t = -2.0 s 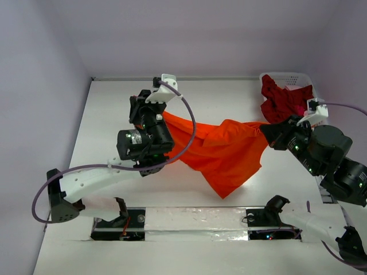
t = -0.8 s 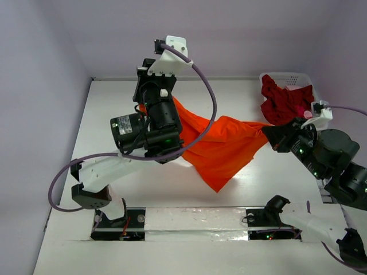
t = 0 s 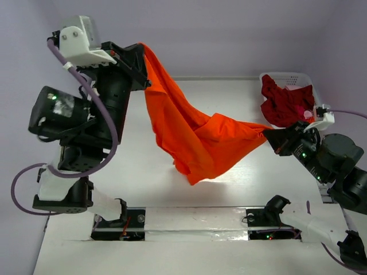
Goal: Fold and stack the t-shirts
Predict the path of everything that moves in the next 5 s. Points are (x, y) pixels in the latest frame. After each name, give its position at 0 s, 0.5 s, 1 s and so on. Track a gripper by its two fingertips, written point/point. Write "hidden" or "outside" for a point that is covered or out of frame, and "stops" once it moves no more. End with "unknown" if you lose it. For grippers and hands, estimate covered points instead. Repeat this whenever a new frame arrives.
orange t-shirt: (195, 127) (208, 141) (198, 149) (198, 157) (198, 162) (198, 165) (198, 180) (196, 188) (192, 174) (187, 165) (185, 155)
robot's left gripper: (147, 45)/(149, 44) (154, 88)/(155, 88) (114, 115)/(115, 115) (117, 121)/(118, 120) (119, 134)/(120, 134) (113, 129)/(114, 129) (104, 146)/(105, 146) (120, 145)/(121, 145) (128, 123)/(130, 123) (122, 115)/(124, 115) (129, 104)/(130, 103)
robot's right gripper: (265, 127)/(265, 127) (265, 128)/(265, 128) (283, 145)/(283, 145) (299, 158)/(299, 158) (289, 174)/(289, 174) (297, 172)/(297, 172) (300, 197)/(300, 197) (296, 190)/(296, 190) (260, 149)/(260, 149) (238, 128)/(238, 128) (238, 112)/(238, 112)

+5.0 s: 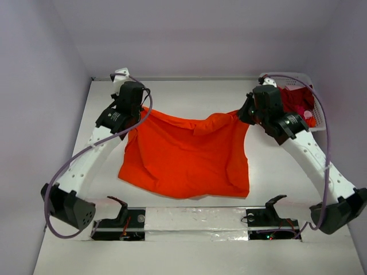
orange t-shirt: (185, 155) (183, 144) (189, 140) (204, 165) (193, 168) (187, 158) (185, 146) (184, 137) (183, 134) (183, 132) (184, 126)
robot's left gripper: (129, 104)/(130, 103) (130, 95)/(131, 95) (124, 95)/(125, 95) (103, 131)/(104, 131) (121, 93)/(122, 93) (132, 94)/(133, 94) (135, 95)/(136, 94) (123, 103)/(124, 102) (122, 95)/(122, 95) (125, 93)/(126, 93) (130, 84)/(130, 84)
robot's right gripper: (238, 112)/(238, 112) (229, 102)/(229, 102) (244, 101)/(244, 101) (307, 164)/(307, 164) (261, 113)/(261, 113) (231, 105)/(231, 105) (219, 103)/(219, 103) (232, 93)/(232, 93) (230, 95)/(230, 95) (232, 88)/(232, 88) (234, 84)/(234, 84)

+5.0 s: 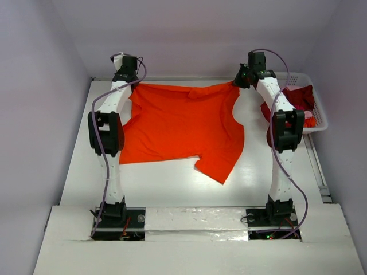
robot's left gripper: (130, 84)/(130, 84) (131, 87)/(131, 87) (125, 87)/(126, 87) (119, 90)/(133, 83) (123, 96)/(130, 92) (129, 101)/(136, 96) (131, 101)/(136, 97) (131, 101)/(132, 100) (129, 101)/(130, 101) (120, 89)/(120, 88) (116, 89)/(116, 89)

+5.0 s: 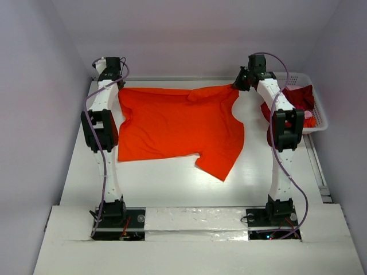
orange t-shirt: (182, 125) (182, 126) (182, 127) (182, 128) (182, 129) (183, 133) (184, 134) stops
robot's left gripper: (115, 89)/(116, 89) (118, 87)/(119, 87) (115, 92)/(116, 91) (114, 93)/(114, 93) (113, 93)/(113, 93) (113, 104)/(114, 103) (114, 105)/(115, 104) (115, 113)/(116, 112) (117, 119)/(118, 119) (119, 132)/(124, 128) (111, 124)/(124, 114)
robot's right gripper: (232, 87)/(232, 87) (233, 88)/(233, 88) (235, 92)/(235, 92) (237, 95)/(237, 95) (237, 98)/(237, 98) (238, 103)/(238, 103) (237, 108)/(237, 108) (238, 113)/(238, 113) (238, 118)/(238, 118) (233, 119)/(243, 126) (233, 107)/(248, 116)

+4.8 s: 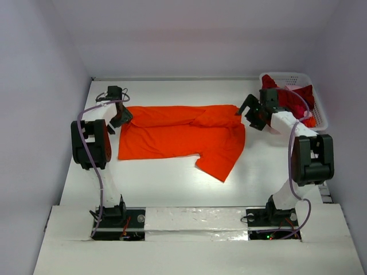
robot's left gripper: (115, 133)/(127, 123) (115, 120)/(126, 112) (123, 147)/(133, 142) (123, 152)/(133, 147) (121, 154)/(131, 149) (121, 150)/(131, 146) (118, 144)/(129, 140) (114, 145)/(125, 140) (109, 142)/(119, 137) (106, 147)/(117, 142) (108, 153)/(119, 147)
robot's right gripper: (236, 114)/(250, 124) (211, 118)/(228, 124) (217, 143)/(234, 148) (216, 158)/(232, 163) (213, 167)/(230, 171) (211, 173)/(227, 176) (211, 177)/(228, 180) (214, 174)/(223, 176) (218, 175)/(223, 176) (222, 176)/(222, 176) (221, 176)/(221, 176)

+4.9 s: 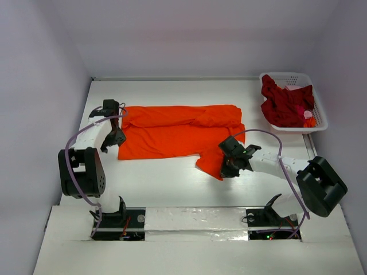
orange t-shirt: (185, 136) (185, 136) (185, 136) (184, 136) (184, 135) (184, 135) (183, 134) (182, 132) (182, 131) (182, 129) (182, 128)
robot's left gripper: (107, 151)/(118, 146) (114, 159)/(124, 153) (114, 163)/(123, 157) (116, 161)/(124, 155) (118, 158)/(121, 156) (119, 156)/(120, 156) (119, 154)/(119, 153) (118, 148)/(119, 147) (117, 145)/(118, 144) (117, 138)/(118, 138) (116, 134)/(117, 133)
robot's right gripper: (221, 176)/(221, 176) (221, 176)/(221, 176) (221, 176)/(221, 176) (221, 176)/(221, 176) (221, 175)/(221, 175) (221, 175)/(221, 175) (220, 165)/(220, 165) (230, 159)/(230, 159) (232, 155)/(232, 155) (234, 147)/(234, 147) (237, 141)/(237, 141)

